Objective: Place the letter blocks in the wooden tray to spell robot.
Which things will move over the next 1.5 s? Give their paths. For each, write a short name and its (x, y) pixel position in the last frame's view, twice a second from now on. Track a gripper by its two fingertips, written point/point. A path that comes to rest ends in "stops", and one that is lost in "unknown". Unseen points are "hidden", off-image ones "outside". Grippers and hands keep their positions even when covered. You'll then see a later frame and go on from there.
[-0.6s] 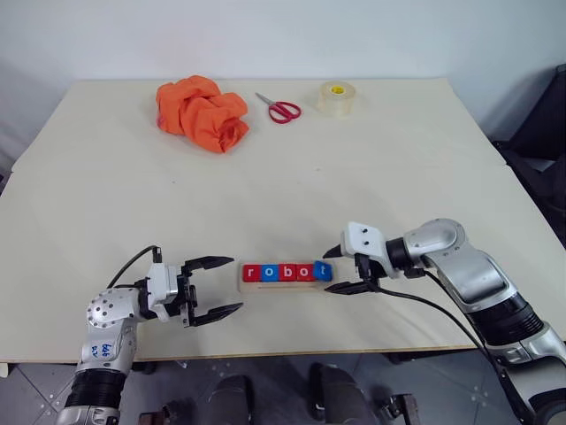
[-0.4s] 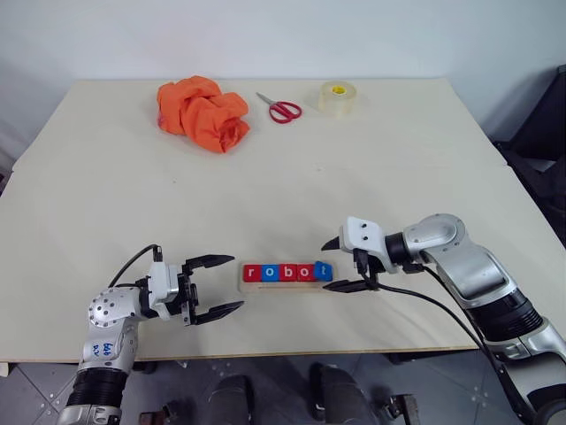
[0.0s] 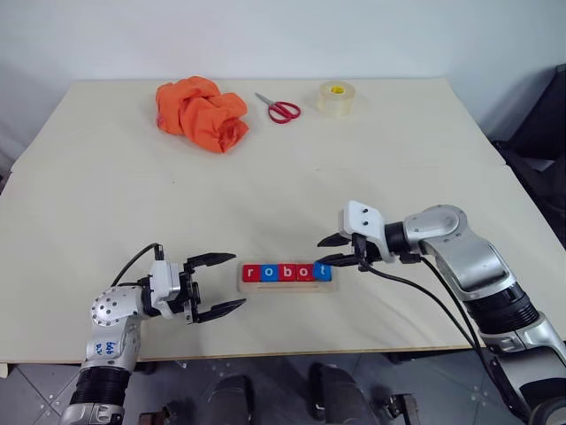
left gripper: (236, 256)/(246, 299) (235, 257)/(245, 300) (234, 257)/(245, 300) (210, 236)/(228, 274)
right gripper: (317, 245)/(317, 261) (311, 255)/(311, 258) (312, 262)/(312, 265) (351, 251)/(355, 282)

